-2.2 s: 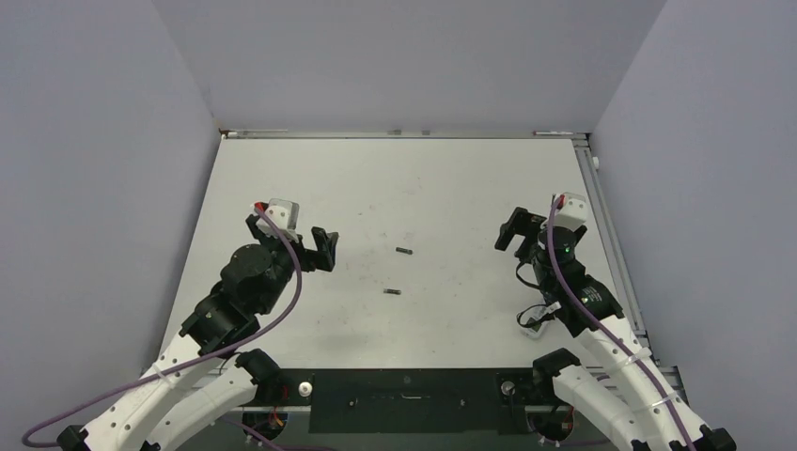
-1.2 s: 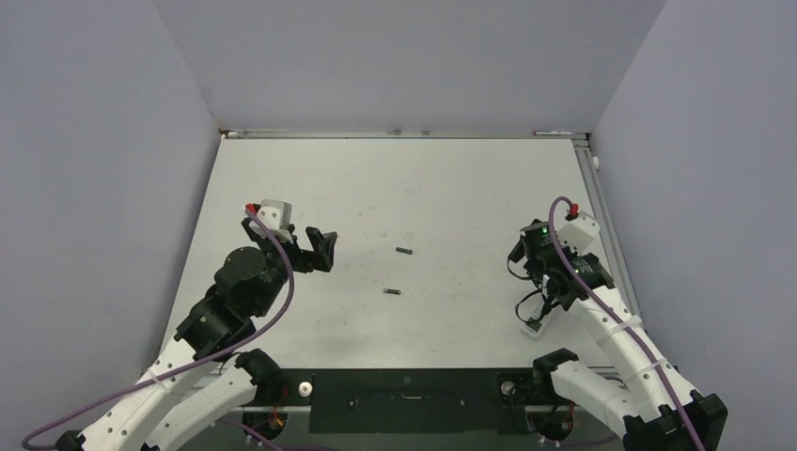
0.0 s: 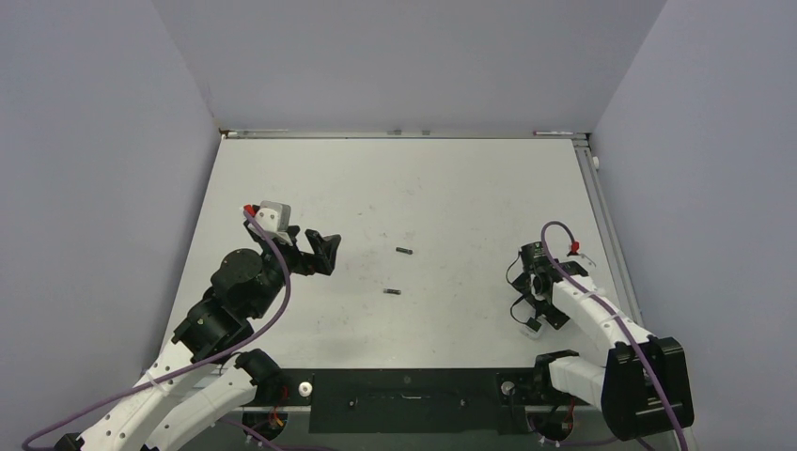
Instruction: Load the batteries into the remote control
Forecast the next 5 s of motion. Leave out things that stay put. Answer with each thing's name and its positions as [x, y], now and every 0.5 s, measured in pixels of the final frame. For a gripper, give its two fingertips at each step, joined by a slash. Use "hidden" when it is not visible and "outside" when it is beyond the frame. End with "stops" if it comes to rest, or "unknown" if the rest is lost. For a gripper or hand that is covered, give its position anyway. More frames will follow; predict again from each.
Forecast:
white remote control: [544, 314] [540, 310] [534, 302] [522, 290] [492, 273] [449, 262] [414, 256] [398, 252] [393, 251] [391, 254] [385, 262]
robot's left gripper: [299, 226]/[339, 234] [301, 226]/[341, 235] [306, 228]/[345, 237] [322, 241]/[357, 248] [345, 263]/[375, 268] [368, 272]/[389, 277] [377, 275]/[392, 280] [382, 273]/[393, 276] [384, 274]/[387, 275] [380, 273]/[384, 274] [374, 278]/[377, 278]
robot's right gripper: [526, 293]/[554, 320] [528, 298]/[547, 317] [526, 294]/[540, 310] [516, 276]/[531, 292] [484, 258]/[498, 272] [442, 253]/[456, 266] [403, 244]/[417, 257] [386, 245]/[401, 258] [381, 245]/[397, 257] [380, 243]/[400, 257] [397, 245]/[427, 247]

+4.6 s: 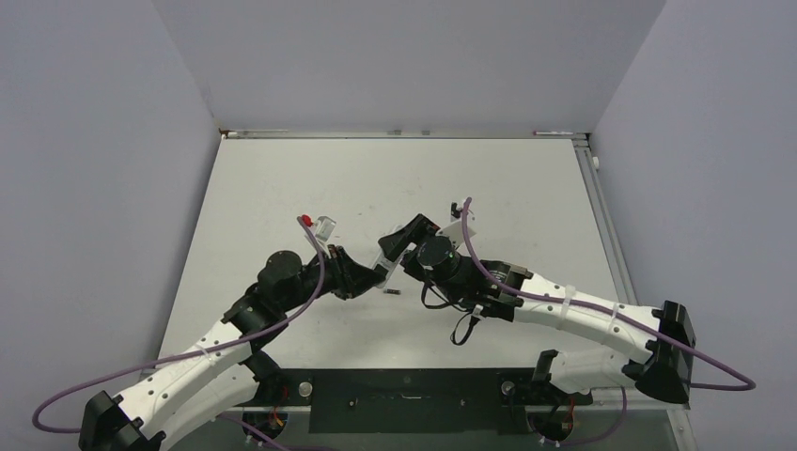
white remote control: [391, 255] [382, 264] [384, 278] [384, 286] [385, 294] [385, 299] [385, 299] [390, 297] [399, 293] [402, 282] [397, 282]
robot's left gripper: [380, 273]/[383, 274] [374, 282]/[376, 282] [373, 297]/[375, 296] [373, 307]/[373, 306] [372, 314]/[372, 312] [371, 316]/[370, 315] [370, 317]/[369, 315] [370, 318]/[367, 316] [359, 294]/[361, 297] [351, 286]/[360, 294] [350, 281]/[361, 293]
robot's right gripper: [381, 241]/[404, 255] [399, 250]/[431, 244] [386, 304]/[405, 266] [394, 321]/[396, 282] [399, 308]/[395, 284] [395, 295]/[392, 282] [394, 291]/[392, 283] [396, 293]/[394, 285] [412, 290]/[412, 280] [413, 287]/[417, 275] [407, 293]/[411, 281]

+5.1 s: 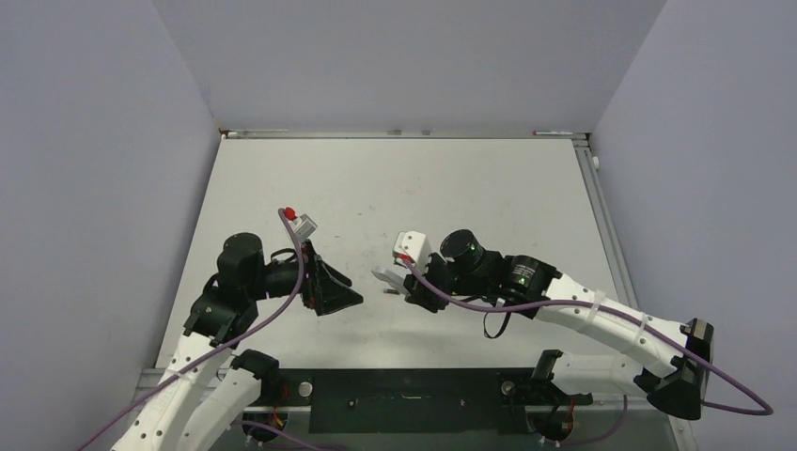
white remote control: [396, 283] [390, 314] [386, 323] [381, 326] [380, 327] [381, 329] [380, 318] [379, 308] stops
white battery cover: hidden hidden [402, 338] [398, 340] [397, 341] [398, 343] [397, 330] [397, 316] [397, 308] stops
robot's left gripper: [352, 282]/[363, 296] [357, 288]/[369, 309] [364, 301]/[372, 323] [371, 312]/[373, 331] [374, 320]/[375, 332] [376, 324]/[376, 329] [375, 315]/[377, 320] [374, 303]/[377, 307] stops
robot's right gripper: [407, 296]/[410, 285] [403, 332]/[404, 322] [396, 341]/[396, 332] [391, 342]/[390, 334] [390, 342]/[389, 335] [391, 343]/[389, 335] [395, 329]/[396, 311] [407, 304]/[419, 292] [415, 306]/[428, 300] [404, 313]/[417, 309] [390, 312]/[405, 308]

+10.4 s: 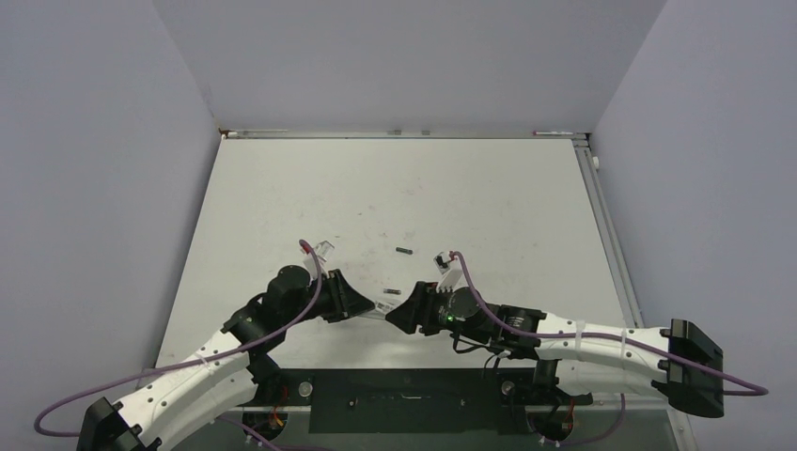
white remote control: [376, 308] [388, 299] [401, 289] [414, 279] [417, 273] [408, 275] [394, 294] [386, 304] [383, 308] [382, 309] [384, 314]
white battery cover: [396, 313] [408, 304] [420, 295] [435, 311] [451, 321] [455, 323] hidden hidden hidden hidden hidden
robot's left gripper: [369, 305]/[373, 304] [378, 303]/[383, 302] [399, 288]/[403, 287] [416, 276]/[420, 275] [417, 271]/[423, 270] [410, 265]/[415, 265] [390, 295]/[394, 295] [380, 303]/[385, 303] [378, 305]/[383, 305] stops
robot's right gripper: [387, 316]/[402, 314] [393, 310]/[408, 308] [414, 297]/[429, 297] [435, 289]/[451, 290] [445, 292]/[463, 294] [448, 298]/[466, 299] [447, 307]/[461, 306] [435, 327]/[443, 325] [440, 330]/[443, 329] [448, 327]/[452, 326] [462, 314]/[466, 314]

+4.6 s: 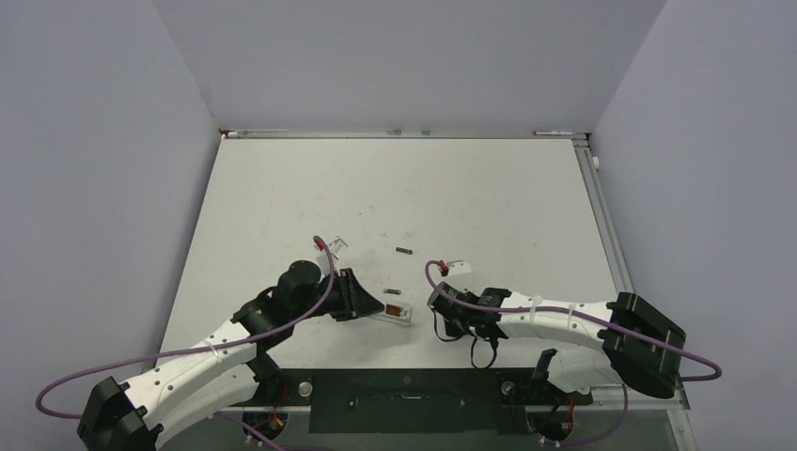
white remote control: [382, 309] [384, 315] [387, 319] [393, 321] [395, 324] [392, 328] [391, 329] [391, 329] [392, 331] stops
robot's left gripper: [378, 306]/[383, 305] [378, 313]/[382, 312] [382, 316]/[386, 314] [387, 321]/[391, 319] [381, 323]/[394, 319] [362, 329]/[381, 325] [357, 340]/[377, 335] [365, 344]/[382, 339] [369, 332]/[384, 328] [376, 320]/[388, 319] [389, 318]/[399, 317]
robot's right gripper: [450, 324]/[454, 324] [463, 314]/[467, 314] [449, 309]/[456, 308] [438, 311]/[446, 310] [435, 313]/[445, 311] [433, 315]/[445, 312] [427, 315]/[436, 312] [422, 312]/[426, 311] [411, 323]/[415, 322] [404, 337]/[408, 335] [400, 347]/[404, 345]

